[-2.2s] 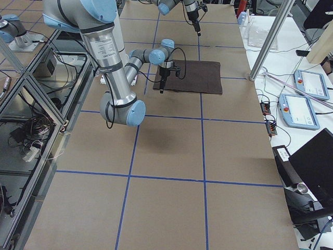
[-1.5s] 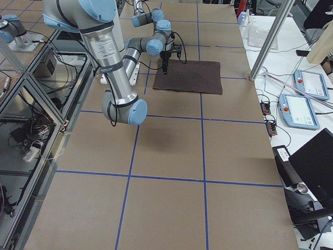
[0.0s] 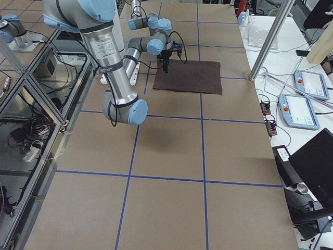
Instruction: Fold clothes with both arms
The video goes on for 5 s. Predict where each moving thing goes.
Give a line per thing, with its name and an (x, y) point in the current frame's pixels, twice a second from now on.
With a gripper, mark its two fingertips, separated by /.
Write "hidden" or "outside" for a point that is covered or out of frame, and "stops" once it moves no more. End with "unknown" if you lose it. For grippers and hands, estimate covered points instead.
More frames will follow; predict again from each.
robot's left gripper: (158, 58)/(161, 62) (160, 61)/(161, 61) (161, 59)/(161, 59) (160, 56)/(160, 57) (160, 56)/(160, 56) (160, 56)/(160, 56) (160, 56)/(160, 56) (161, 56)/(161, 56) (161, 56)/(161, 56) (160, 55)/(161, 55) (153, 55)/(153, 55)
robot's right gripper: (167, 63)/(166, 73) (168, 63)/(166, 73) (167, 64)/(166, 74) (162, 66)/(157, 74) (160, 73)/(153, 79) (160, 80)/(152, 86) (160, 82)/(151, 88) (158, 83)/(153, 87) (158, 82)/(158, 83) (159, 80)/(158, 81) (153, 78)/(153, 78)

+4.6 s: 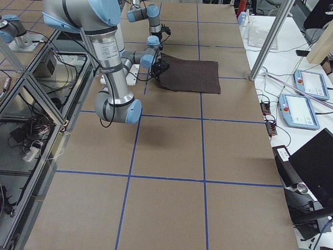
dark brown cloth: (187, 74) (182, 73) (180, 72) (183, 71) (186, 71) (191, 72) stops
robot's left gripper: (160, 55)/(160, 55) (149, 53)/(150, 54) (145, 50)/(146, 50) (166, 44)/(167, 44) (180, 48)/(181, 48) (191, 51)/(191, 51) (211, 46)/(214, 49) (212, 39)/(216, 43) (210, 16)/(211, 21) outside outside
robot's right gripper: (158, 79)/(158, 80) (151, 77)/(151, 78) (154, 75)/(153, 75) (171, 70)/(171, 71) (186, 70)/(186, 71) (198, 71)/(197, 71) (215, 73)/(212, 77) (226, 74)/(220, 82) (227, 100)/(225, 111) (207, 152)/(209, 169) (181, 168)/(184, 187)

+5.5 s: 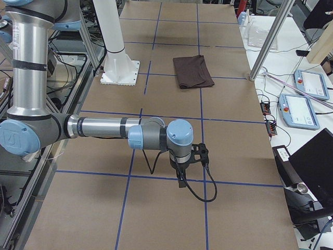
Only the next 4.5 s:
robot's right gripper: (179, 165)/(182, 184) (180, 154)/(182, 172) (175, 156)/(176, 175) (175, 156)/(176, 174) (176, 154)/(176, 173) (177, 154)/(177, 173) (180, 152)/(181, 170) (181, 153)/(183, 172) (179, 157)/(179, 176) (179, 157)/(178, 176)

